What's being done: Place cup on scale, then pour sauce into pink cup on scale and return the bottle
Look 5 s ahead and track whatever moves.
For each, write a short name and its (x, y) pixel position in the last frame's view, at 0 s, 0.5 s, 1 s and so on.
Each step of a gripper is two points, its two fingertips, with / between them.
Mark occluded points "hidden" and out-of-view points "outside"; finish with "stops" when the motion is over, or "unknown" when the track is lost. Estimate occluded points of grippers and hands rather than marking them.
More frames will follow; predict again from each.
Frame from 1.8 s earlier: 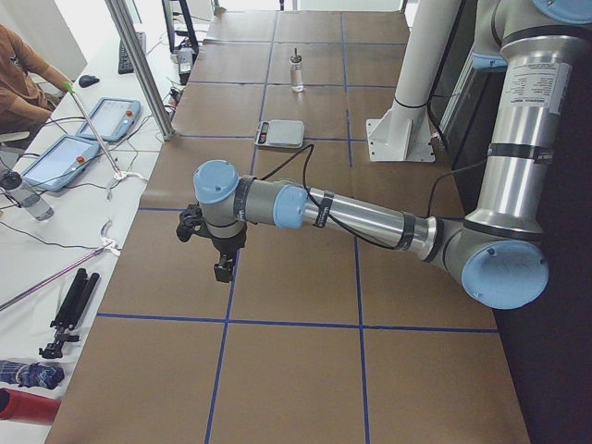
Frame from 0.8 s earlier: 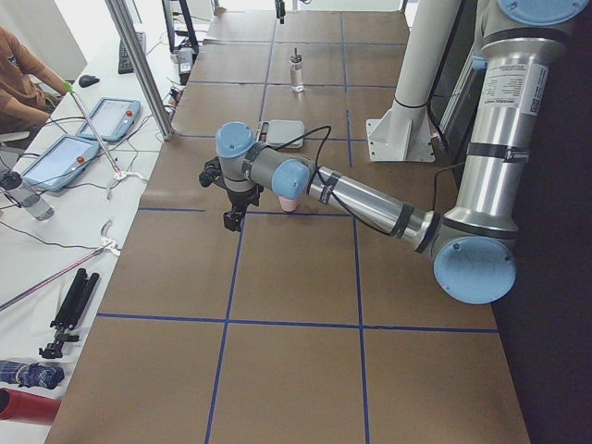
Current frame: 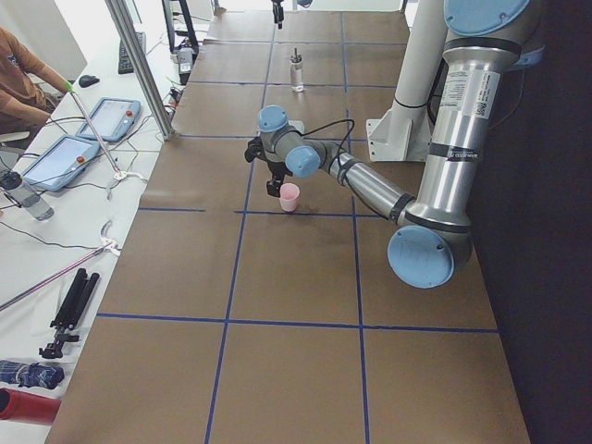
pink cup: (290, 197) (290, 197) (290, 197) (290, 197) (290, 197) (288, 168) (286, 134) (285, 115) (288, 117) stops
robot's left gripper: (279, 196)/(291, 177) (279, 202)/(290, 184) (280, 206)/(291, 189) (284, 207)/(293, 193) (287, 206)/(290, 201) (278, 182)/(279, 181) (280, 137)/(280, 137) (285, 120)/(285, 120) (288, 124)/(288, 123) stops
robot's right gripper: (282, 29)/(278, 24) (283, 30)/(279, 25) (283, 32)/(280, 27) (284, 34)/(280, 28) (284, 34)/(280, 29) (283, 34)/(279, 29) (284, 39)/(279, 35) (289, 43)/(283, 39) (291, 46)/(286, 42) stops

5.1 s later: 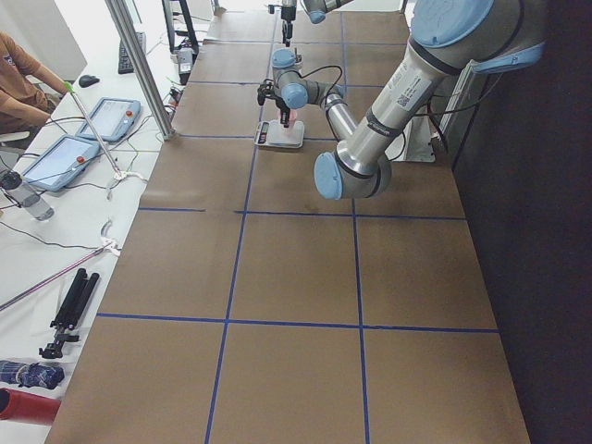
robot's left gripper: (288, 128)/(288, 127) (286, 126)/(287, 120) (280, 117)/(281, 110) (271, 112)/(273, 104) (270, 114)/(272, 106) (270, 117)/(272, 108) (269, 125)/(271, 115) (269, 132)/(270, 121) stops
robot's right gripper: (290, 48)/(287, 45) (291, 49)/(287, 47) (297, 51)/(293, 50) (314, 59)/(307, 58) (319, 72)/(312, 67) (317, 74)/(313, 66) (310, 69)/(308, 59) (306, 71)/(306, 61) (303, 76)/(304, 66) (303, 79)/(303, 68) (302, 84)/(302, 73)

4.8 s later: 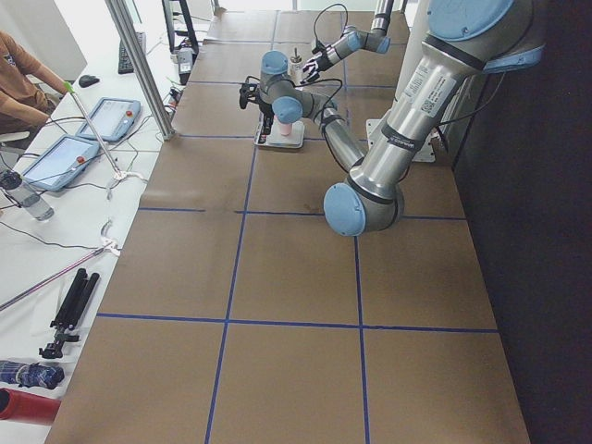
clear glass sauce bottle: (297, 72) (297, 72) (297, 72) (296, 72) (295, 72) (294, 72) (292, 72) (290, 73) (288, 73) (284, 75) (283, 78)
robot's left gripper: (268, 134)/(270, 124) (268, 134)/(269, 124) (267, 134)/(269, 124) (267, 134)/(269, 124) (267, 134)/(269, 124) (267, 134)/(269, 123) (267, 134)/(269, 123) (267, 133)/(268, 122) (264, 135)/(266, 125) (261, 139)/(262, 129) (260, 147)/(262, 137)
robot's right gripper: (302, 83)/(302, 72) (301, 83)/(301, 72) (298, 81)/(299, 70) (297, 80)/(298, 70) (294, 83)/(295, 73) (291, 80)/(292, 71) (289, 77)/(289, 69) (285, 77)/(285, 67) (281, 81)/(280, 71) (279, 87)/(277, 75) (277, 91)/(275, 77)

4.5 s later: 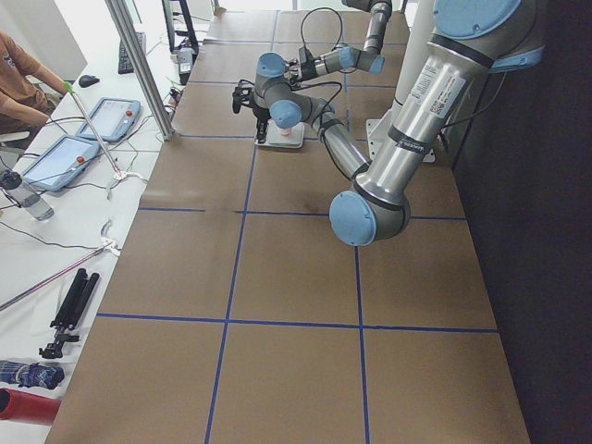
robot's left gripper: (261, 140)/(262, 130) (260, 147)/(262, 138) (259, 151)/(261, 141) stops

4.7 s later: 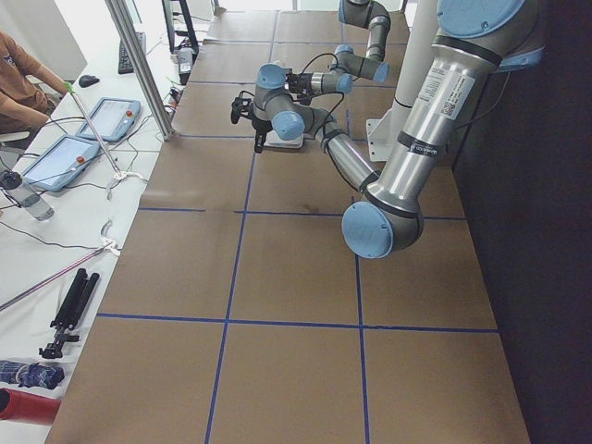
clear glass sauce bottle: hidden hidden hidden hidden hidden hidden (286, 82) (284, 74) (285, 72) stops
robot's right gripper: (277, 85)/(272, 76) (276, 85)/(271, 76) (276, 84)/(271, 75) (276, 87)/(272, 75) (277, 91)/(274, 77) (280, 97)/(277, 84) (282, 95)/(280, 83) (282, 82)/(282, 73) (282, 76)/(283, 69) stops

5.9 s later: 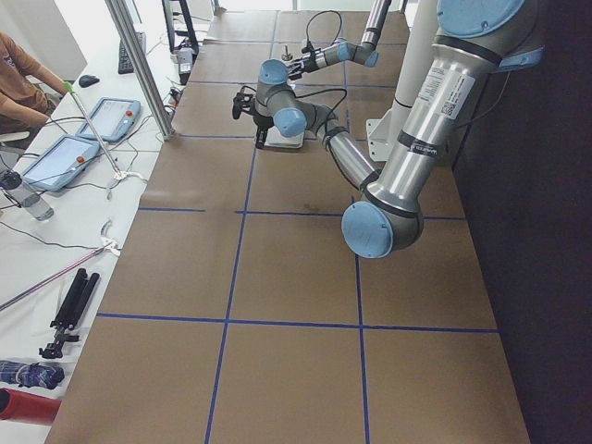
robot's left gripper: (260, 148)/(262, 138) (260, 148)/(262, 138) (260, 147)/(263, 137) (260, 147)/(263, 137) (260, 147)/(263, 137) (260, 148)/(263, 138) (260, 148)/(263, 138) (261, 149)/(263, 138) (261, 150)/(263, 139) (260, 154)/(263, 144) (248, 173)/(252, 163)
robot's right gripper: (283, 77)/(284, 70) (284, 77)/(285, 70) (285, 78)/(286, 70) (286, 79)/(287, 69) (287, 80)/(288, 69) (294, 78)/(294, 68) (302, 79)/(301, 69) (309, 72)/(308, 62) (314, 71)/(312, 61) (306, 61)/(304, 51) (287, 39)/(286, 31)

